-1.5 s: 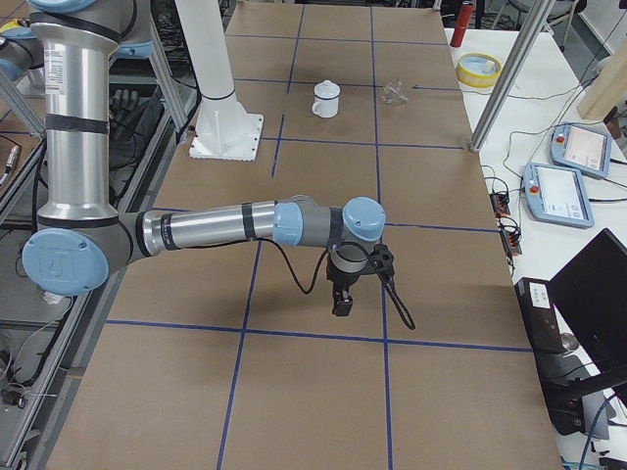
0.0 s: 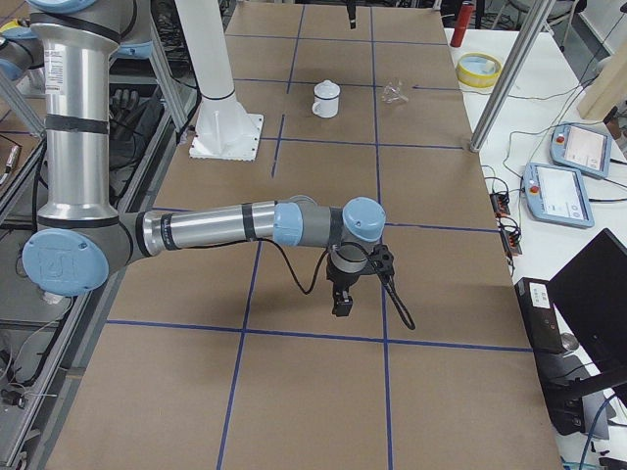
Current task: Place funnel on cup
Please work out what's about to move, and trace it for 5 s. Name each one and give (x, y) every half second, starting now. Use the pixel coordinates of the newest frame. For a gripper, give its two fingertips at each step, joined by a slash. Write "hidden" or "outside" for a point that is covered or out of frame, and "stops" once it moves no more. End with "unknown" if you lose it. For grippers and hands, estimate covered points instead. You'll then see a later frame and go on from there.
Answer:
white cup lid with knob: (326, 89) (326, 89) (326, 89) (326, 89) (326, 89) (326, 89) (330, 83) (338, 69) (346, 57) (344, 65) (342, 74)
robot's left gripper: (350, 26)/(351, 34) (344, 55)/(344, 64) (330, 71)/(332, 81) (323, 80)/(324, 90) (324, 82)/(325, 90) (326, 82)/(328, 90) (326, 84)/(328, 90) (327, 81)/(328, 85) (347, 48)/(347, 52) (349, 44)/(349, 48) (345, 64)/(346, 68)

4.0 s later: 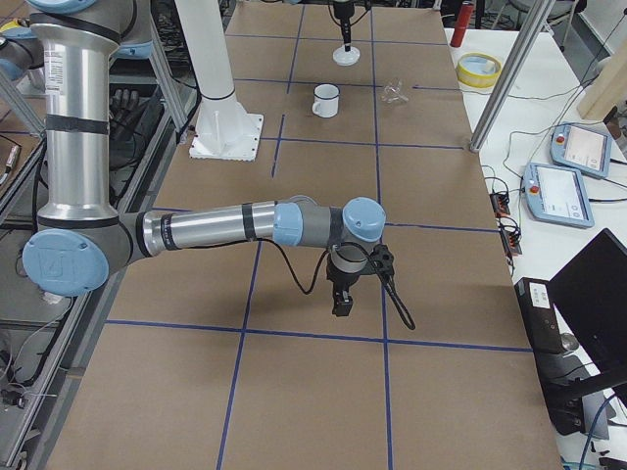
white cup lid with knob: (346, 56) (344, 64) (342, 73) (340, 82) (340, 85) stops
clear funnel: (394, 93) (394, 93) (394, 93) (394, 93) (394, 93) (394, 93) (394, 93) (394, 93) (394, 93) (394, 93) (392, 80)
robot's left gripper: (345, 50)/(346, 55) (349, 43)/(349, 47) (346, 62)/(347, 66) (340, 78)/(340, 81) (339, 78)/(341, 86) (347, 64)/(350, 73) (366, 57)/(377, 61) (379, 74)/(396, 74) (382, 88)/(400, 87) (389, 91)/(405, 89) (398, 89)/(401, 89)

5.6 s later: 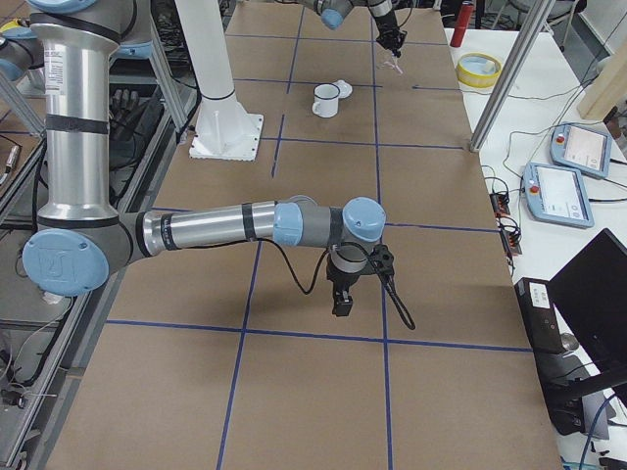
clear funnel: (391, 64) (364, 63) (337, 62) (326, 68) (322, 77) (324, 84) stops
robot's left gripper: (394, 60)/(396, 60) (372, 45)/(374, 46) (343, 57)/(345, 59) (329, 73)/(330, 75) (324, 82)/(325, 84) (322, 80)/(326, 90) (326, 75)/(333, 91) (347, 51)/(354, 64) (369, 6)/(372, 20) outside outside/(359, 3)

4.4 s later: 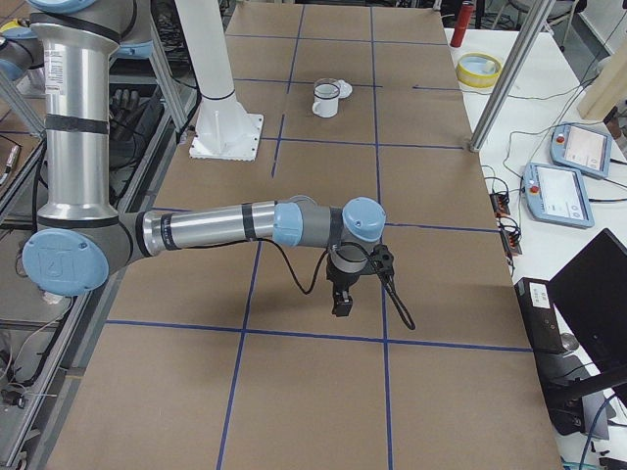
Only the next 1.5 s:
robot's left gripper: outside/(374, 0) outside/(362, 2) outside/(354, 3) outside/(352, 4)

